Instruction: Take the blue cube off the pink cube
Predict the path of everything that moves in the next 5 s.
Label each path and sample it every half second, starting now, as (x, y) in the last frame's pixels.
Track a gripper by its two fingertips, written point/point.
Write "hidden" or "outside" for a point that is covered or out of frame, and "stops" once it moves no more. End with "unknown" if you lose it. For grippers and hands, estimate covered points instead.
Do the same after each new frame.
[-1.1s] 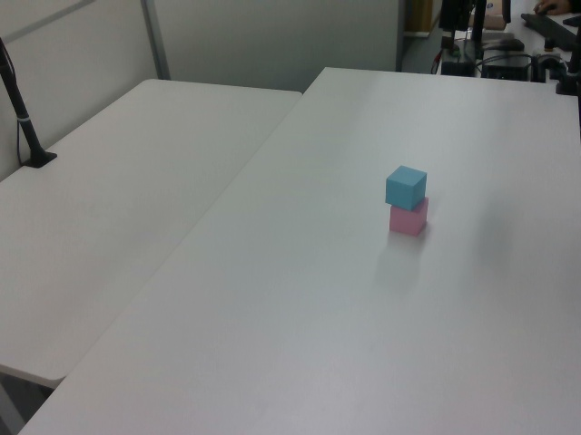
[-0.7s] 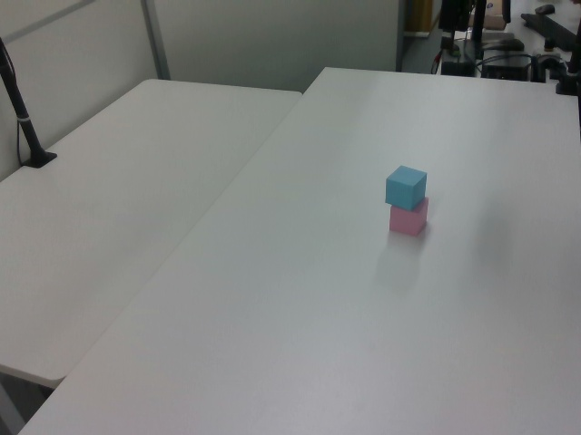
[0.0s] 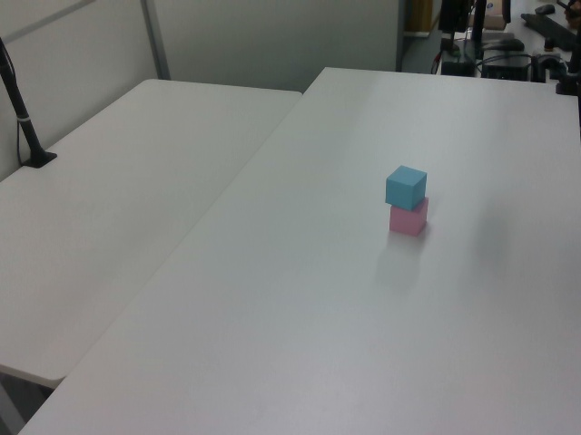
blue cube: (406, 188) (406, 188) (406, 188) (406, 188) (406, 188) (402, 170) (411, 143) (416, 146) (414, 154) stops
gripper: (460, 33)/(447, 50) (456, 57)/(458, 75) (434, 132)/(422, 151) (425, 162)/(409, 183) (422, 172)/(403, 193) (413, 165)/(401, 177) (421, 132)/(413, 143) (426, 136)/(419, 147) (424, 144)/(416, 159) (424, 107)/(412, 125) (449, 37)/(428, 52)

